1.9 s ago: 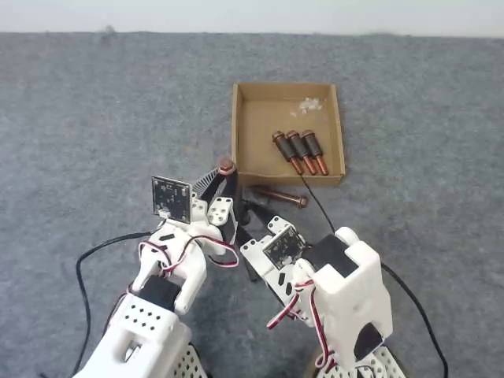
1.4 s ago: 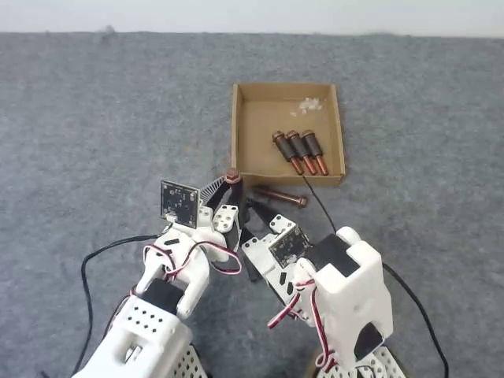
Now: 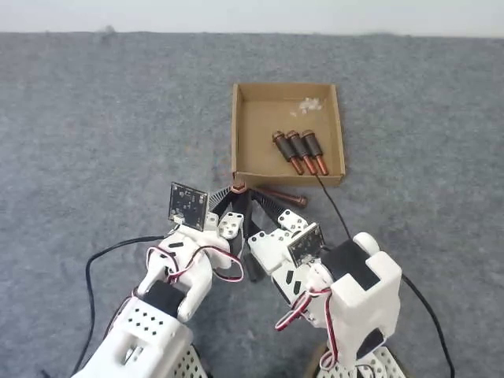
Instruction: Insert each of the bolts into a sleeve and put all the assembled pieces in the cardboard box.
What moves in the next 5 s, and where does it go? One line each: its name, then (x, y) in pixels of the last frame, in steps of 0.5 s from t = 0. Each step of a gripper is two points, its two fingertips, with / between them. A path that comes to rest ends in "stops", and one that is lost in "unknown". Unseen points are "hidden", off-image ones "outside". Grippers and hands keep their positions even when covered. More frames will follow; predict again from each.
copper bolt: (239, 198) (255, 197) (256, 199) (255, 198) (258, 197) (264, 196) (270, 195) (297, 178) (323, 162) (330, 145) (327, 135)
black sleeve: (242, 200) (254, 198) (255, 199) (254, 199) (257, 197) (264, 196) (270, 194) (297, 177) (323, 160) (329, 140) (325, 129)
left gripper: (233, 188)/(246, 191) (231, 185)/(265, 202) (230, 188)/(276, 205) (226, 180)/(270, 201) (208, 186)/(247, 203) (183, 204)/(215, 213) (157, 223)/(182, 223) (163, 224)/(184, 225) (168, 225)/(186, 227) stops
right gripper: (235, 202)/(251, 191) (247, 198)/(265, 187) (248, 199)/(266, 188) (247, 200)/(265, 188) (250, 198)/(268, 187) (257, 196)/(274, 185) (263, 194)/(280, 183) (289, 178)/(307, 170) (316, 162)/(333, 156) (321, 141)/(338, 138) (317, 130)/(335, 127)

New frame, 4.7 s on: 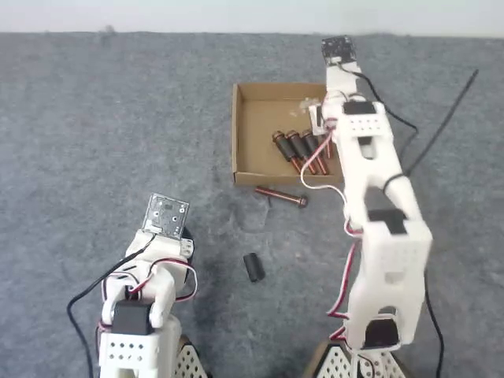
right gripper: (317, 132)/(335, 129) (317, 128)/(335, 125) (315, 122)/(339, 120) (302, 137)/(326, 135) (273, 183)/(295, 175) (249, 238)/(270, 224) (242, 265)/(264, 250) (241, 270)/(263, 256) (247, 272)/(262, 261) (247, 272)/(262, 261) (256, 254)/(272, 245)

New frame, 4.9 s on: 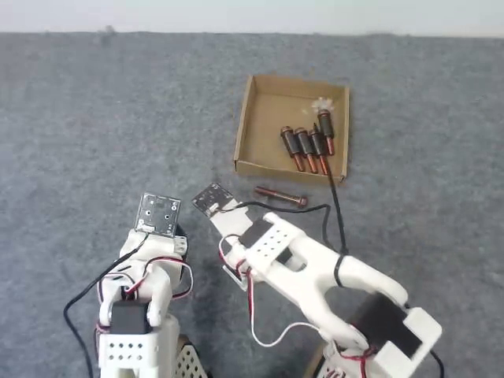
left gripper: (164, 224)/(180, 225) (164, 224)/(180, 225) (166, 221)/(182, 224) (174, 212)/(193, 216) (209, 204)/(227, 215) (256, 202)/(267, 223) (276, 198)/(281, 225) (276, 199)/(279, 228) (283, 194)/(286, 222) (292, 193)/(292, 210) (293, 195)/(296, 205)
right gripper: (242, 261)/(257, 251) (314, 226)/(330, 222) (365, 209)/(382, 210) (379, 214)/(395, 218) (382, 212)/(398, 216) (382, 211)/(398, 215) (382, 210)/(398, 214) (382, 209)/(398, 213) stops

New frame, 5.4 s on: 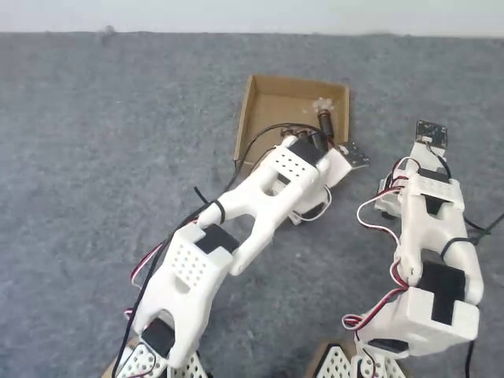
copper bolt: hidden (246, 217) (226, 215) (203, 209) (186, 200) (180, 194) stops
black sleeve: (390, 209) (390, 209) (390, 209) (391, 210) (392, 212) hidden hidden hidden hidden hidden (343, 171)
left gripper: (292, 195)/(298, 203) (265, 196)/(273, 204) (229, 198)/(239, 203) (201, 191)/(212, 194) (181, 183)/(192, 184) (175, 178)/(186, 178) stops
right gripper: (382, 206)/(398, 210) (382, 206)/(398, 210) (382, 206)/(398, 210) (383, 207)/(399, 211) (384, 209)/(401, 213) (372, 194)/(390, 196) (331, 204)/(348, 202) (301, 214)/(317, 209) (302, 212)/(318, 208) (318, 193)/(335, 189) (333, 153)/(351, 151)

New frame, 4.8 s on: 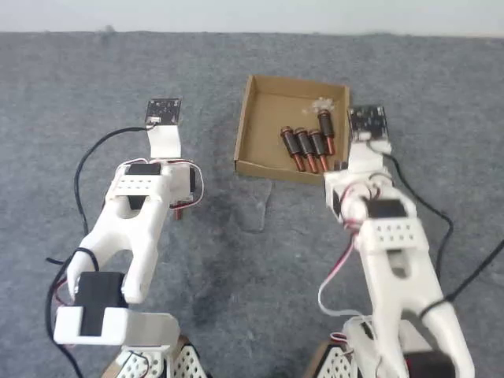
copper bolt: (179, 193) (179, 191) (179, 191) (179, 189) (179, 189) (179, 189) (180, 190) (187, 189) (207, 167) (239, 163) (250, 167)
black sleeve: (343, 171) hidden hidden (308, 109) (300, 115) (301, 144) (284, 190) (284, 195) stops
left gripper: (173, 177)/(184, 177) (173, 175)/(184, 175) (173, 175)/(184, 175) (173, 173)/(184, 173) (173, 173)/(184, 173) (173, 173)/(184, 173) (174, 174)/(185, 174) (183, 173)/(194, 174) (201, 154)/(212, 154) (233, 149)/(245, 153) (244, 155)/(257, 159)
right gripper: (335, 169)/(353, 166) (330, 130)/(347, 128) (304, 111)/(321, 109) (299, 107)/(317, 106) (291, 115)/(310, 115) (292, 143)/(311, 141) (276, 190)/(294, 185) (276, 195)/(294, 191) stops

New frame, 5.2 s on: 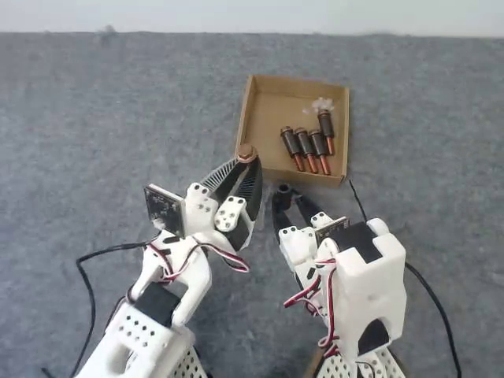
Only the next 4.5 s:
copper bolt: (247, 168) (262, 174) (269, 170) (275, 166) (280, 165) (279, 173) (278, 181) (278, 187) (281, 197) (291, 202)
left gripper: (241, 158)/(254, 161) (257, 161)/(270, 164) (263, 157)/(276, 161) (269, 153)/(281, 158) (274, 152)/(286, 157) (272, 162)/(284, 166) (271, 171)/(283, 176) (271, 177)/(283, 182) (273, 189)/(286, 195) (269, 191)/(294, 218)

